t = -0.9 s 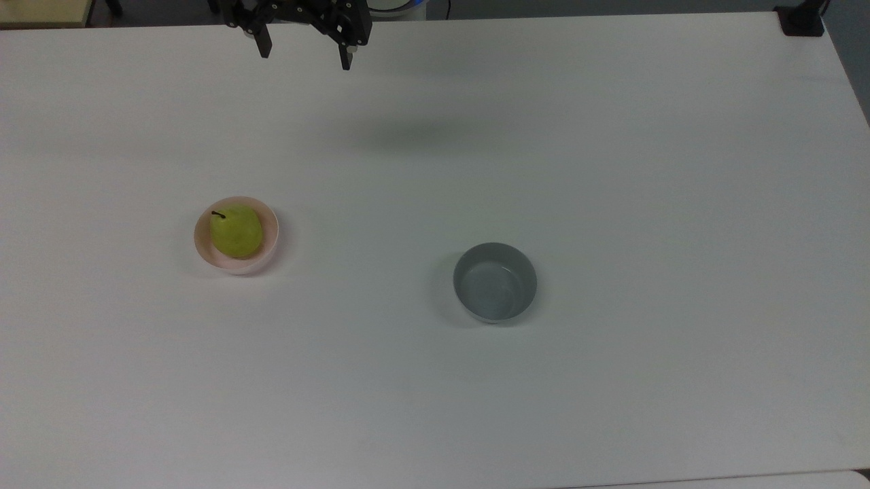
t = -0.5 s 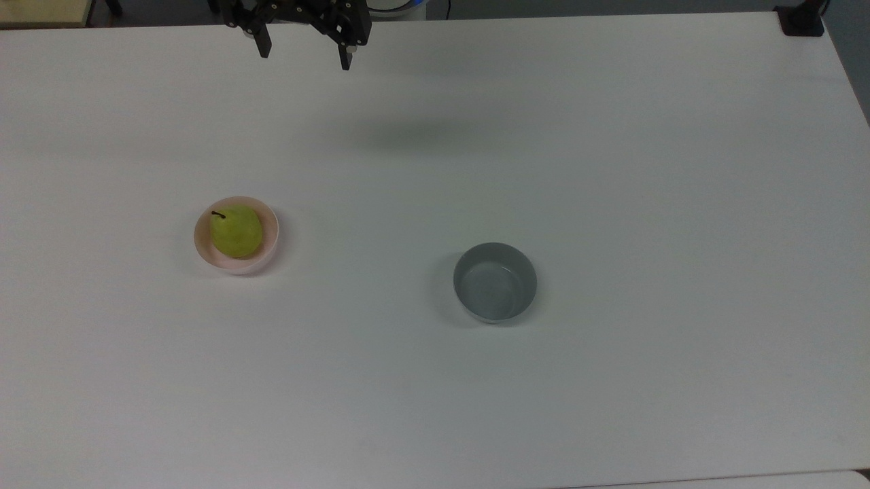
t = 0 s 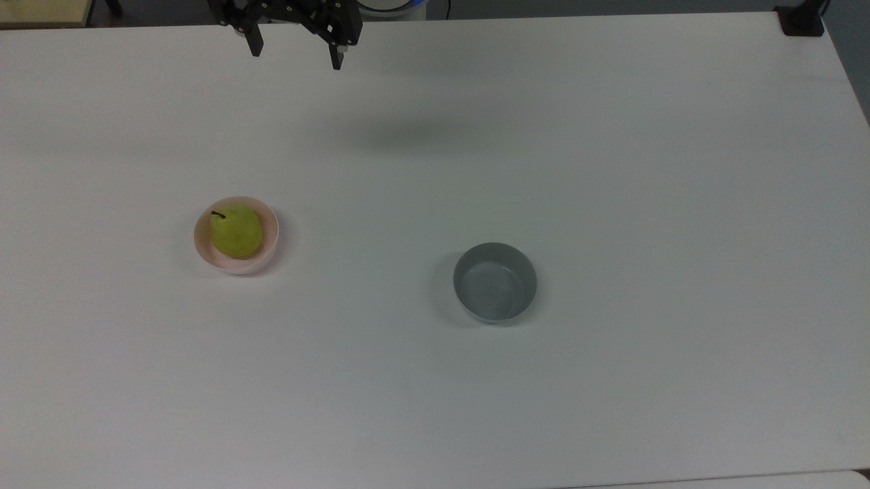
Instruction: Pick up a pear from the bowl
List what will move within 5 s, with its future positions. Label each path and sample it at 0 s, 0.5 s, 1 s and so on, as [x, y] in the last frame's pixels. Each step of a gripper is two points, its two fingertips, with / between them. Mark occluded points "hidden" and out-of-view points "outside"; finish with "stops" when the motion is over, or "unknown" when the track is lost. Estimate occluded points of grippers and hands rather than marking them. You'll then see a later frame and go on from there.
green pear: [237, 231] [237, 231] [237, 231] [237, 231] [237, 231] [237, 231] [235, 233] [233, 234] [230, 235] [207, 217] [226, 203]
gripper: [261, 52]/[334, 63] [257, 53]/[331, 61] [189, 95]/[263, 105] [161, 153]/[231, 163] [178, 204]/[244, 211] [197, 225]/[260, 226] [201, 234]/[261, 233] [209, 236]/[253, 234] [208, 236]/[252, 235] [182, 218]/[231, 218] [200, 203]/[251, 201]

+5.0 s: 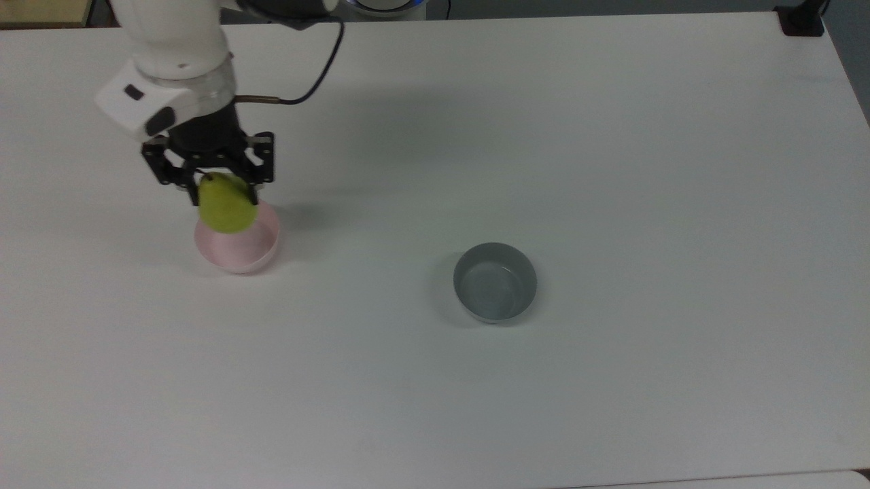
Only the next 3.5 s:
green pear: [227, 202] [368, 181] [389, 149] [393, 172] [390, 187] stops
gripper: [202, 203]/[253, 201] [341, 184]/[391, 177] [364, 150]/[411, 141] [371, 175]/[414, 169] [369, 190]/[410, 184] [358, 191]/[413, 183] [345, 180]/[406, 176] [286, 100]/[358, 104]

